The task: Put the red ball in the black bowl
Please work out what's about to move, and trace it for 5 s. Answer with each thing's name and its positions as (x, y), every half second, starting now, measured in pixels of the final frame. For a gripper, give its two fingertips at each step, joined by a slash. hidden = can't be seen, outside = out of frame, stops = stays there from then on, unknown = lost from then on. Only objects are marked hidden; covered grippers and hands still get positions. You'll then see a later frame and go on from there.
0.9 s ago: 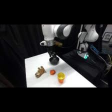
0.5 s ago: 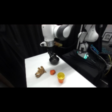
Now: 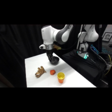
red ball: (53, 72) (53, 72) (53, 72) (53, 72) (53, 72) (53, 72) (53, 72) (52, 71) (52, 67) (52, 62) (54, 58)
gripper: (49, 59)/(53, 63) (49, 63)/(52, 67) (49, 66)/(53, 70) (50, 68)/(54, 73) (51, 69)/(54, 74) (51, 70)/(54, 74) (52, 72)/(53, 73) (52, 71)/(52, 71) (52, 67)/(52, 67) (52, 62)/(53, 62) (54, 58)/(54, 58)

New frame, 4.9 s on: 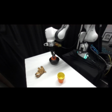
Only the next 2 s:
red ball: (54, 58) (54, 56) (54, 58) (54, 59) (54, 61)
gripper: (54, 58)/(54, 58) (54, 56)/(54, 56) (54, 56)/(54, 57) (54, 57)/(54, 59) (53, 56)/(53, 58)

